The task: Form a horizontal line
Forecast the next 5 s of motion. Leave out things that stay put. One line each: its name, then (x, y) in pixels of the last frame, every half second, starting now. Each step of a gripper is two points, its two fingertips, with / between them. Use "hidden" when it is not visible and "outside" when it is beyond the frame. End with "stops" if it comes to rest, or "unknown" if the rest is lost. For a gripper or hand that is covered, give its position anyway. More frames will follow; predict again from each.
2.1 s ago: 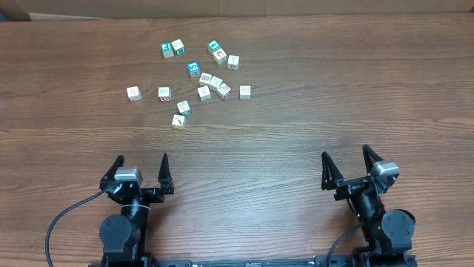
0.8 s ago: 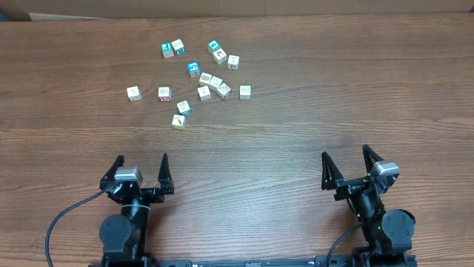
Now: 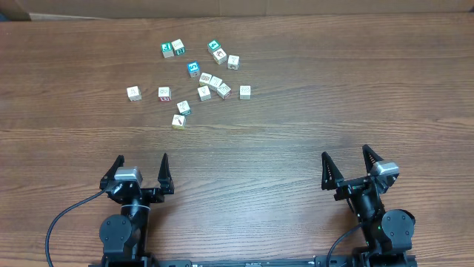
white block with teal side: (184, 108) (184, 108) (184, 108) (184, 108) (184, 108) (184, 108) (184, 107) (184, 105) (184, 103) (183, 89) (183, 80)
robot's left gripper: (124, 157)/(163, 155) (124, 151)/(166, 155) (82, 147)/(141, 156) (62, 54)/(127, 61) (135, 56)/(149, 55) (161, 123)/(162, 123) (178, 139)/(178, 139) (176, 134)/(176, 134) (178, 125)/(178, 125) (184, 105)/(184, 105) (183, 66)/(183, 66)

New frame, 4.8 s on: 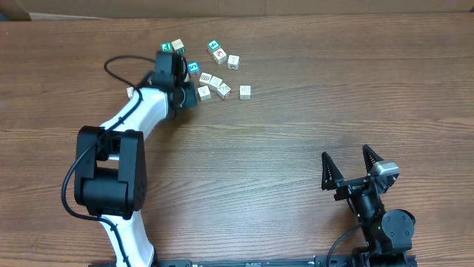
blue-topped number 5 block: (193, 69) (193, 69) hidden hidden hidden hidden hidden hidden (175, 118) (190, 150) (197, 171)
robot's left gripper: (185, 94)/(185, 94) (174, 49)/(189, 47) (176, 68)/(202, 68) (180, 63)/(200, 63) (188, 63)/(195, 62) (183, 63)/(196, 62) (185, 57)/(192, 57) (165, 25)/(173, 24) (159, 92)/(168, 91) (190, 154)/(197, 154) (194, 169)/(200, 169)

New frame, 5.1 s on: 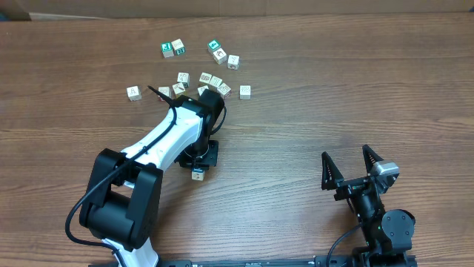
blue-topped number 5 block: (198, 174) (199, 171) (200, 167) (200, 166) (201, 164) (201, 163) hidden hidden hidden hidden hidden
robot's left gripper: (195, 168)/(201, 168) (197, 164)/(203, 164) (197, 162)/(202, 162) (197, 161)/(203, 161) (197, 158)/(205, 159) (192, 157)/(209, 158) (190, 165)/(205, 167) (193, 168)/(202, 169) (193, 165)/(200, 165) (183, 159)/(203, 162) (185, 156)/(203, 158)

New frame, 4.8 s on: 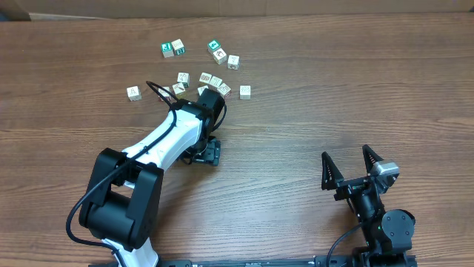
robot's left gripper: (180, 157)/(207, 160) (187, 155)/(202, 156) (189, 154)/(201, 155) (191, 154)/(200, 155) (191, 153)/(202, 154) (191, 154)/(201, 155) (192, 153)/(202, 153) (192, 153)/(202, 152) (190, 153)/(205, 152) (182, 129)/(203, 127) (141, 38)/(168, 32)

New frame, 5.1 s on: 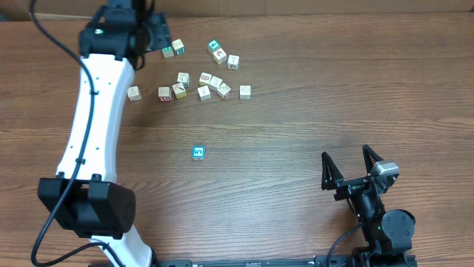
white letter block: (134, 93) (134, 93) (134, 93) (134, 93) (134, 93) (135, 93) (135, 93) (136, 94) (133, 95) (129, 95) (159, 117)
robot's left gripper: (130, 40)/(157, 32) (112, 73)/(133, 65) (122, 94)/(141, 87) (122, 96)/(139, 90) (126, 94)/(143, 89) (128, 93)/(142, 89) (130, 93)/(140, 90) (132, 93)/(139, 91) (117, 72)/(124, 70) (115, 88)/(123, 85) (165, 128)/(172, 127)

